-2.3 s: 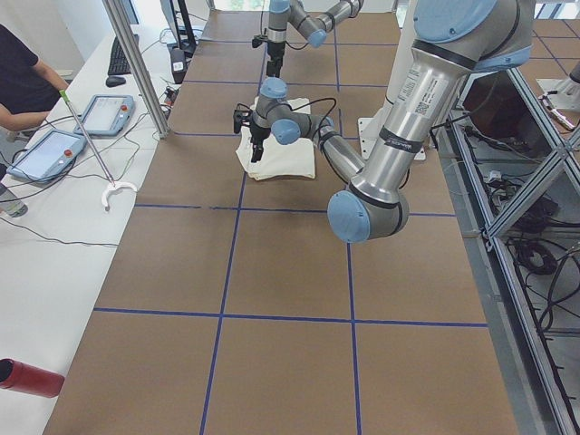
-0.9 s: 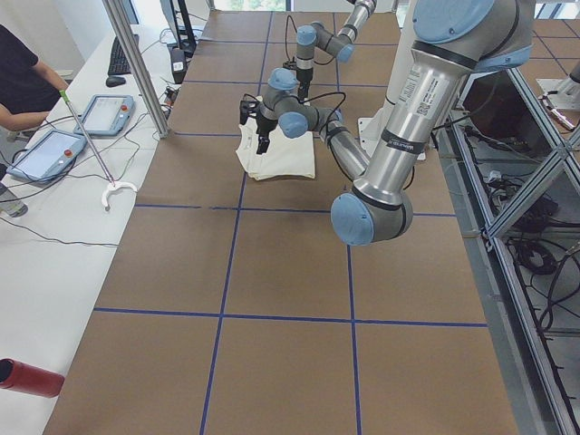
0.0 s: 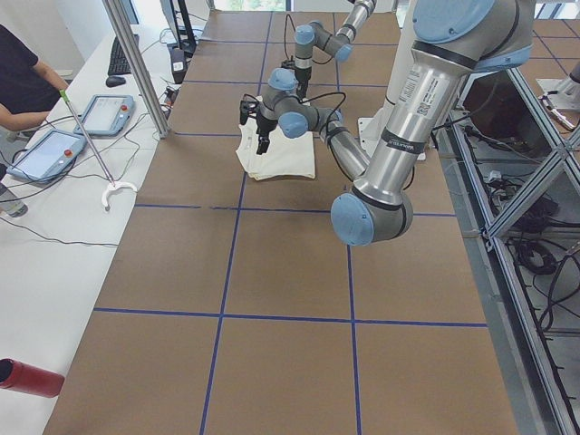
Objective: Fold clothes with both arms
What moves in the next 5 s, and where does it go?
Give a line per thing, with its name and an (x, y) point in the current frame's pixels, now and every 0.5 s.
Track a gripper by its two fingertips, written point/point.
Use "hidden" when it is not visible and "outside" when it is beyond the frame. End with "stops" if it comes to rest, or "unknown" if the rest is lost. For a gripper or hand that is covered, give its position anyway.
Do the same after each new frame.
cream cloth garment: (278, 140) (285, 134) (291, 127) (302, 123) (315, 119) (323, 117) (323, 117) (323, 117) (321, 115) (320, 114) (310, 118)
robot's left gripper: (259, 154)/(259, 135) (259, 153)/(259, 135) (259, 152)/(258, 134) (259, 152)/(258, 134) (261, 151)/(261, 132) (300, 151)/(296, 133) (333, 158)/(326, 143) (326, 158)/(320, 145) (321, 158)/(318, 151) (318, 153)/(318, 152) (290, 149)/(290, 149)
robot's right gripper: (301, 106)/(304, 99) (303, 101)/(303, 101) (320, 91)/(320, 91) (358, 88)/(358, 87) (370, 89)/(370, 84) (337, 75)/(341, 68) (314, 62)/(320, 58) (310, 63)/(316, 60) stops

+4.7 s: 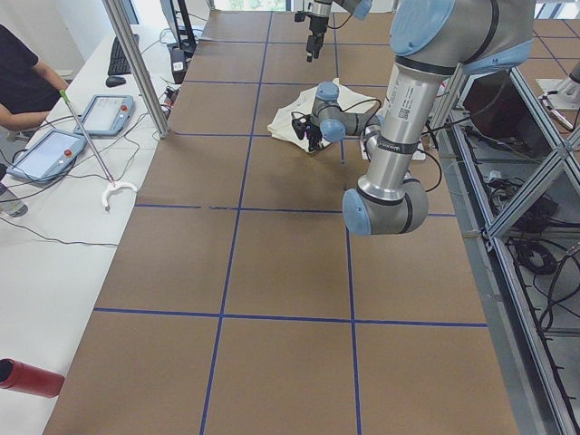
cream cloth garment: (320, 113) (302, 122) (285, 130) (270, 137) (267, 138) stops
robot's left gripper: (310, 151)/(310, 150) (272, 151)/(272, 150) (234, 154)/(234, 154) (215, 151)/(215, 150) (209, 151)/(209, 148) (214, 152)/(215, 135) (238, 142)/(238, 124) (258, 134)/(259, 115) (261, 136)/(262, 117) (263, 137)/(263, 118) (264, 141)/(264, 122)
robot's right gripper: (309, 63)/(316, 59) (306, 60)/(313, 57) (302, 62)/(309, 58) (300, 64)/(307, 61) (299, 65)/(307, 61) (296, 73)/(302, 68) (296, 90)/(299, 82) (302, 109)/(299, 99) (310, 126)/(303, 114) (317, 130)/(312, 122) (318, 130)/(315, 124)

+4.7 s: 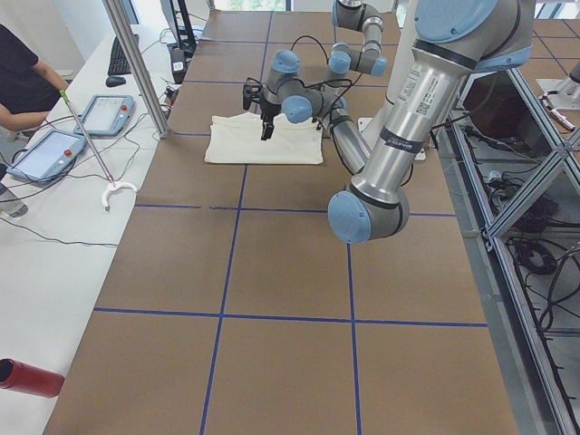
robot's right gripper: (318, 130)/(314, 123) (317, 128)/(315, 126) (314, 126)/(314, 125) (310, 118)/(310, 118) (315, 109)/(314, 109) (314, 108)/(312, 104) (295, 108)/(291, 96) (285, 117)/(281, 103) stops

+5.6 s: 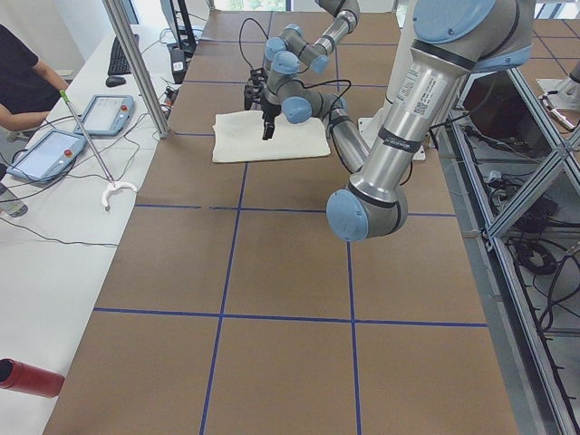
robot's left gripper: (265, 139)/(265, 120) (267, 139)/(267, 120) (300, 141)/(294, 123) (328, 148)/(316, 133) (331, 155)/(319, 143) (330, 158)/(320, 147) (330, 156)/(320, 147) (328, 155)/(322, 149) (328, 154)/(327, 153) (331, 147)/(331, 146) (333, 143)/(332, 143)
robot's right gripper: (276, 106)/(272, 92) (270, 102)/(265, 88) (276, 93)/(274, 81) (281, 89)/(280, 78) (282, 90)/(282, 79) (282, 90)/(282, 79) (282, 90)/(282, 79) (282, 90)/(282, 79) (282, 90)/(282, 79) (283, 90)/(284, 80) (297, 99)/(302, 88)

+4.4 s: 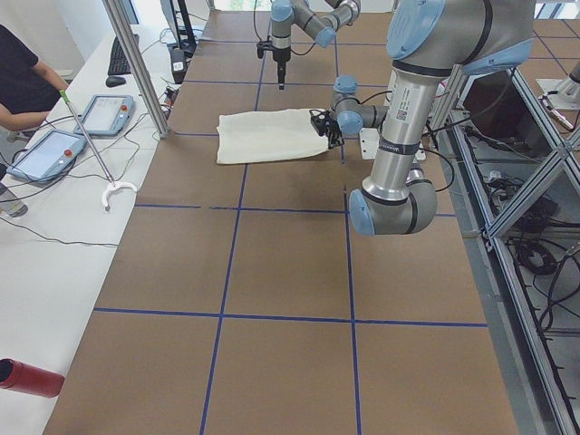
robot's right gripper: (283, 90)/(283, 79) (294, 97)/(299, 86) (314, 113)/(322, 104) (321, 119)/(330, 110) (321, 121)/(331, 110) (321, 122)/(330, 112) (321, 122)/(330, 112) (322, 122)/(331, 112) (322, 123)/(330, 113) (324, 122)/(328, 118) (324, 120)/(325, 120)

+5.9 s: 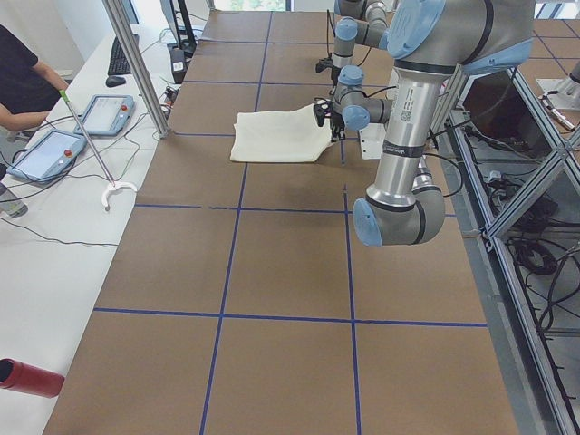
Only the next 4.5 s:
cream cloth garment: (284, 135) (295, 133) (290, 133) (283, 133) (278, 133) (275, 134) (273, 135) stops
robot's left gripper: (333, 142)/(333, 141) (345, 137)/(345, 137) (334, 128)/(334, 127) (302, 120)/(302, 120) (280, 125)/(279, 124) (267, 130)/(267, 129) (264, 132)/(263, 131) (259, 131)/(259, 130) (252, 135)/(252, 133) (248, 139)/(244, 124)
robot's right gripper: (335, 109)/(335, 109) (346, 107)/(347, 107) (324, 99)/(324, 99) (297, 97)/(297, 97) (280, 101)/(281, 101) (274, 108)/(274, 108) (270, 107)/(270, 106) (266, 106)/(266, 106) (257, 108)/(260, 106) (250, 102)/(262, 95)

